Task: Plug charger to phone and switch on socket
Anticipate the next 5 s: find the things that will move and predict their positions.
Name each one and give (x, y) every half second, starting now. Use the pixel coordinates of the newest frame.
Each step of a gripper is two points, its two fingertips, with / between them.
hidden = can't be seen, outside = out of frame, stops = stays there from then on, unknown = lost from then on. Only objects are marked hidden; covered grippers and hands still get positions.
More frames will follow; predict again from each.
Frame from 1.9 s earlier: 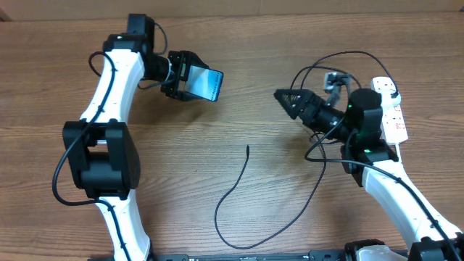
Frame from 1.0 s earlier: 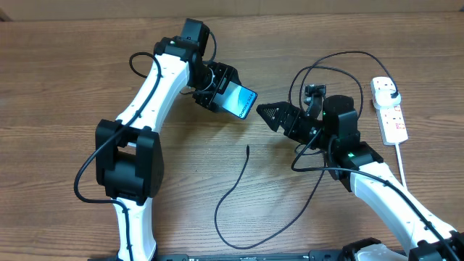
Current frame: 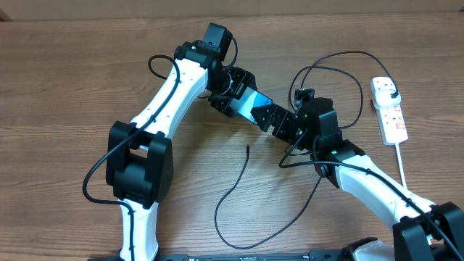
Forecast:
Galaxy smartphone: (250, 104) (259, 109) (266, 113) (269, 115) (271, 116) (272, 116) (273, 117) (273, 116) (274, 115) (279, 100) (281, 88)
robot's left gripper: (241, 112)/(254, 90) (247, 115)/(260, 93) (256, 119)/(270, 97) (259, 120)/(273, 99) (260, 121)/(274, 99) (262, 122)/(277, 101) (262, 122)/(277, 101) (262, 121)/(277, 100) (259, 124)/(279, 96) (242, 111)/(262, 83) (225, 79)/(240, 49)
robot's right gripper: (254, 111)/(274, 121) (254, 111)/(274, 121) (257, 111)/(273, 119) (260, 111)/(273, 118) (262, 112)/(271, 117) (263, 112)/(271, 116) (266, 113)/(270, 115) (269, 114)/(269, 114) (270, 113)/(271, 113) (281, 101)/(281, 101) (283, 90)/(283, 90)

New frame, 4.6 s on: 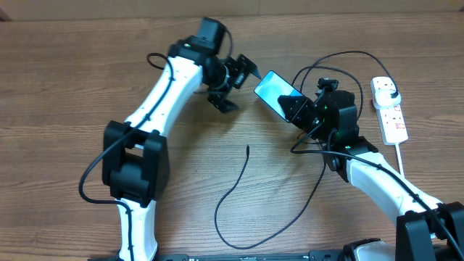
Galaxy smartphone: (280, 96) (282, 86) (283, 75) (283, 71) (282, 73) stops
robot's left gripper: (238, 104)/(257, 75) (226, 75)/(240, 44) (237, 57)/(249, 26) (254, 63)/(269, 33) (261, 69)/(278, 41) (266, 72)/(285, 45) (267, 72)/(282, 48) (268, 73)/(284, 49) (269, 71)/(283, 51) (270, 69)/(281, 53) (272, 66)/(279, 56)
robot's right gripper: (282, 99)/(282, 99) (284, 84)/(284, 84) (287, 76)/(287, 76) (284, 74)/(284, 74) (282, 77)/(282, 77) (281, 78)/(281, 78) stops

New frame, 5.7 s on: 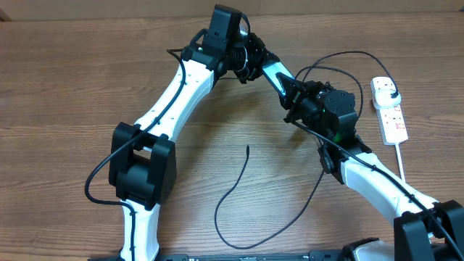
Galaxy smartphone: (278, 75) (278, 75) (278, 75) (274, 74) (255, 73) (231, 73) (211, 73) (203, 73) stops
robot's left gripper: (274, 63)/(277, 59) (276, 61)/(276, 59) (275, 62)/(275, 61) (274, 61)/(275, 61) (260, 59)/(260, 58) (225, 59)/(225, 59) (208, 59)/(208, 59) (203, 57)/(203, 57) stops
robot's right gripper: (277, 77)/(277, 77) (278, 76)/(278, 77) (280, 72)/(276, 80) (284, 63)/(271, 88) (284, 60)/(272, 90) (279, 69)/(275, 98) (269, 75)/(279, 95) (273, 72)/(297, 91) (251, 118)/(282, 130) (245, 144)/(277, 150) (240, 154)/(272, 157)

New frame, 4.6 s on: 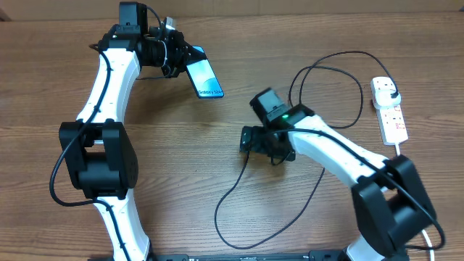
black charger cable plug: (248, 151) (248, 151) (248, 151) (249, 151) (254, 152) (258, 153) (258, 153) (259, 154) (259, 154) (259, 155) (253, 150)
robot's right gripper: (243, 149)/(275, 154) (241, 155)/(273, 158) (245, 156)/(276, 158) (248, 157)/(278, 159) (254, 154)/(274, 156) (257, 152)/(267, 153) (259, 151)/(266, 152) (260, 152)/(265, 152) (260, 153)/(264, 153) (262, 154)/(262, 154) (257, 156)/(257, 156)

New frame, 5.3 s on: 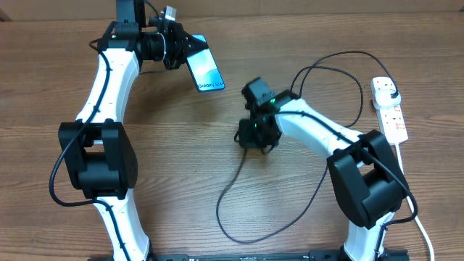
Galaxy smartphone: (204, 64) (191, 40) (186, 28) (186, 24) (185, 21) stops
black charger cable plug: (246, 144) (229, 111) (210, 95) (207, 82) (204, 70) (202, 57) stops
robot's left gripper: (204, 45)/(204, 45) (193, 19)/(193, 19) (189, 1)/(189, 1) outside outside outside outside stops
robot's right gripper: (246, 144)/(246, 144) (226, 111)/(226, 111) (207, 97)/(207, 97) (202, 78)/(202, 78) (201, 64)/(201, 64) (201, 59)/(201, 59) stops

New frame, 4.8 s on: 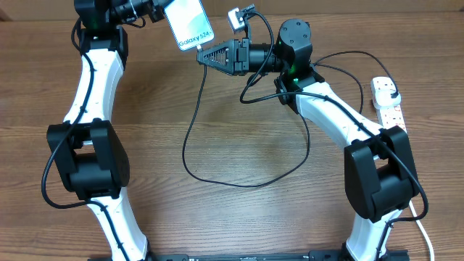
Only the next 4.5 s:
Galaxy smartphone: (187, 17) (188, 18) (188, 20) (189, 22) (191, 28) (189, 33) (185, 34) (185, 35) (197, 51) (215, 77)
black charger cable plug: (202, 54) (202, 54) (201, 56) (200, 58) (200, 65) (196, 71) (191, 73) (191, 74) (204, 89) (219, 113)
robot's left gripper: outside outside outside outside outside (197, 2)/(197, 1) (193, 2)/(193, 2) (194, 4)/(194, 4) (203, 27)/(203, 27) (223, 61)/(224, 61)
robot's right gripper: (201, 56)/(201, 56) (201, 56)/(201, 56) (200, 56)/(200, 56) (199, 60)/(199, 60) (199, 60)/(199, 61) (200, 51)/(203, 57) (229, 43)/(237, 61) (246, 67)/(264, 89) (259, 59)/(282, 79) (262, 59)/(286, 77)

